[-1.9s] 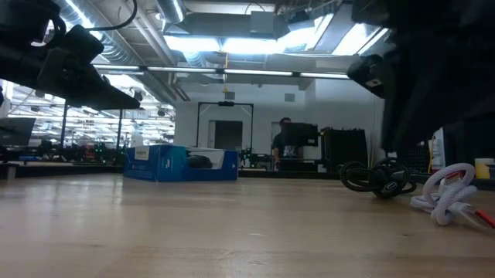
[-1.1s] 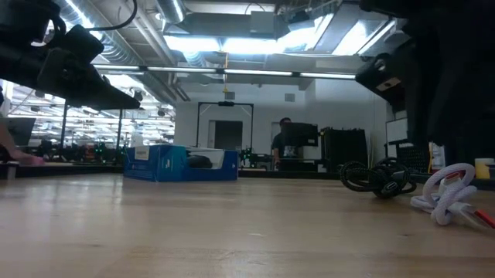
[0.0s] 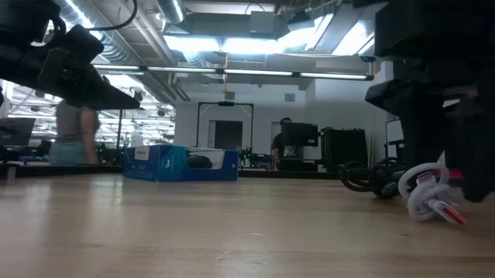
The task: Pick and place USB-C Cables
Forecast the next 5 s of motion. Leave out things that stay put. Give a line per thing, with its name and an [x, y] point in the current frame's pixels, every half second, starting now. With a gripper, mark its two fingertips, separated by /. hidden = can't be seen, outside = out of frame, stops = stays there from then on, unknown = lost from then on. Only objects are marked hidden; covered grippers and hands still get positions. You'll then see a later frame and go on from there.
white coiled USB-C cable: [430, 193] [406, 192] hidden hidden hidden hidden hidden hidden hidden hidden hidden
black coiled USB-C cable: [378, 178] [377, 178] [377, 178] [377, 178] [377, 178] [377, 178] [377, 178] [377, 178] [377, 178] [390, 162] [415, 132]
robot's right gripper: [472, 191]/[415, 181] [438, 215]/[394, 203] [437, 208]/[432, 207] outside outside outside [412, 96]/[413, 91] [379, 110]/[379, 108] [392, 129]/[393, 133] [382, 141]/[381, 143] [396, 180]/[395, 179]

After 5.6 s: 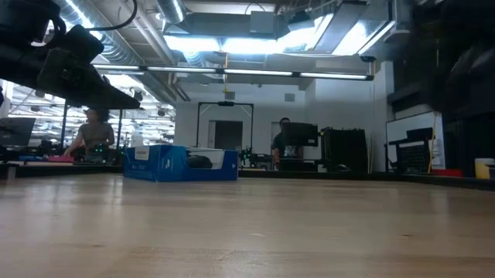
robot's right gripper: [432, 105]/[432, 106] outside outside outside outside outside outside outside/[336, 11] [392, 66]/[385, 72] [404, 39]/[397, 47] [404, 41]/[396, 49]

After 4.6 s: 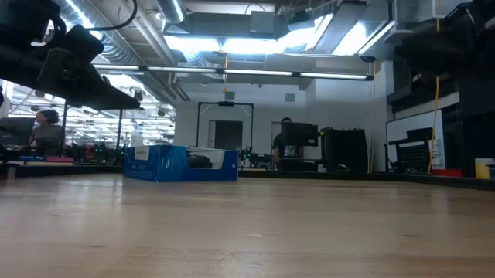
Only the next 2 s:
robot's left gripper: [139, 105]/[137, 103] [139, 105]/[137, 103] [138, 104]/[136, 103] [129, 76]/[125, 73] [127, 67]/[124, 63]

